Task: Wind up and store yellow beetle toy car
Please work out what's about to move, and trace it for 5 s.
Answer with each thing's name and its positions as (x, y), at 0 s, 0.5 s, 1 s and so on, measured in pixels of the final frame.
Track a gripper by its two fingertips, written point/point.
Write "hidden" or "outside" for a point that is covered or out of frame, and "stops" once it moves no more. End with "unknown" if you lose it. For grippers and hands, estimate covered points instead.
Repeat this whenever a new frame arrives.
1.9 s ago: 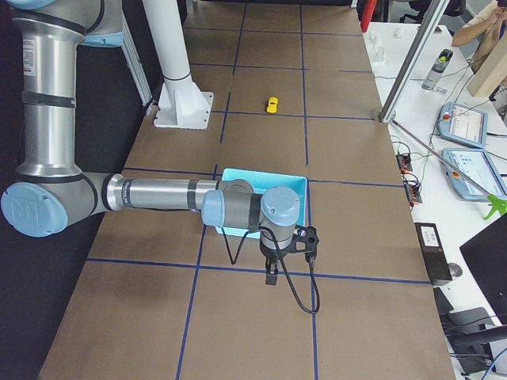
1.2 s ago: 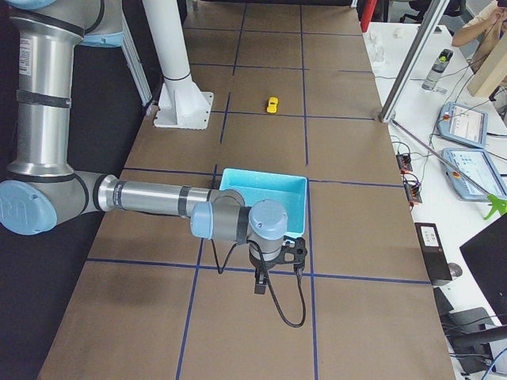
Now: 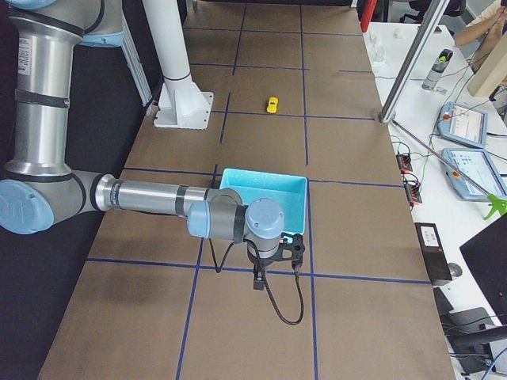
robot's left gripper: outside/(292, 2) outside/(299, 4) (303, 17)/(294, 23) (289, 46)/(273, 47) (284, 63)/(267, 61) (288, 80)/(271, 78) (284, 93)/(268, 91) (283, 97)/(267, 95) (283, 100)/(267, 98) (280, 104)/(264, 102) (277, 107)/(262, 104)

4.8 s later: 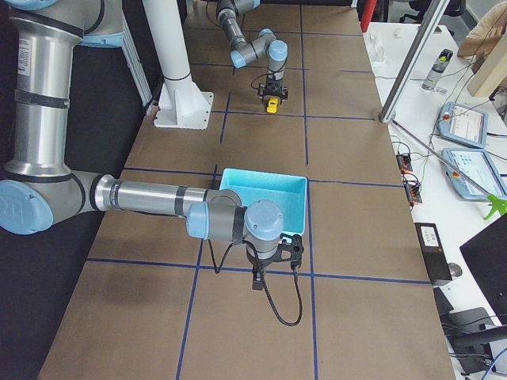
yellow beetle toy car: (273, 104) (273, 103) (273, 101) (273, 101) (274, 101) (274, 101) (273, 102) (275, 99) (277, 96) stops
robot's left gripper: (278, 106)/(262, 103) (276, 107)/(262, 105) (274, 106)/(266, 105) (278, 98)/(270, 97) (279, 99)/(271, 98) (278, 104)/(270, 103) (276, 107)/(268, 105) (276, 107)/(268, 105) (277, 104)/(269, 103) (281, 94)/(273, 93) (286, 87)/(273, 85)

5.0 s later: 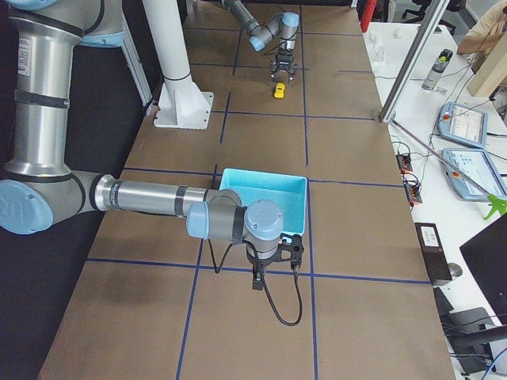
yellow beetle toy car: (280, 90) (272, 135) (267, 168) (266, 170) (266, 172) hidden hidden hidden hidden (266, 172) (266, 172)
robot's left gripper: (285, 87)/(274, 85) (288, 85)/(273, 82) (293, 78)/(278, 77) (295, 58)/(280, 59) (299, 35)/(287, 39) (303, 19)/(298, 27) (303, 8)/(299, 17) (296, 1)/(293, 9) outside/(287, 3) stops
robot's right gripper: (261, 253)/(258, 282) (261, 253)/(258, 282) (261, 253)/(258, 282) (261, 253)/(258, 282) (263, 245)/(261, 274) (262, 243)/(261, 271) (272, 213)/(277, 239) (285, 181)/(296, 203) (277, 144)/(294, 159) (268, 141)/(288, 152) (264, 153)/(286, 157)

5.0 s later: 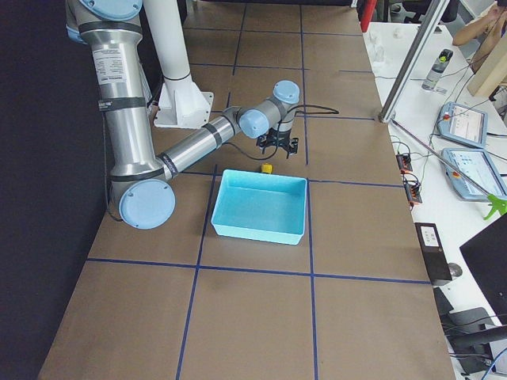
yellow beetle toy car: (266, 172) (266, 172) (266, 172) (266, 172) (267, 171) (270, 167) (282, 154) (291, 146) (281, 169) (272, 192) (264, 207)
robot's right gripper: (265, 153)/(286, 157) (258, 158)/(279, 159) (255, 165)/(276, 165) (256, 170)/(276, 171) (256, 172)/(276, 174) (263, 174)/(274, 175) (275, 162)/(285, 163) (288, 142)/(299, 143) (273, 166)/(285, 167) (261, 192)/(273, 193) (259, 208)/(271, 209)

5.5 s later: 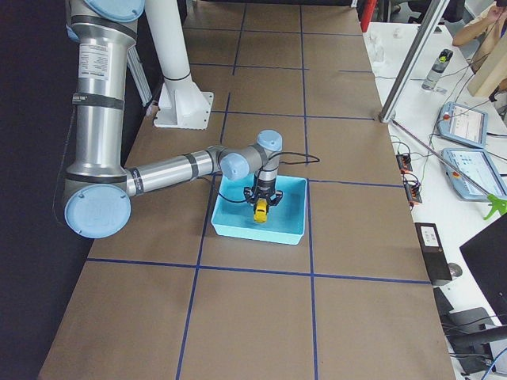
robot's right gripper: (255, 210)/(266, 211) (252, 210)/(264, 211) (248, 204)/(269, 207) (254, 196)/(276, 202) (268, 210)/(291, 220) (262, 226)/(278, 248) (259, 233)/(261, 261) (259, 241)/(253, 269) (258, 243)/(252, 272) stops

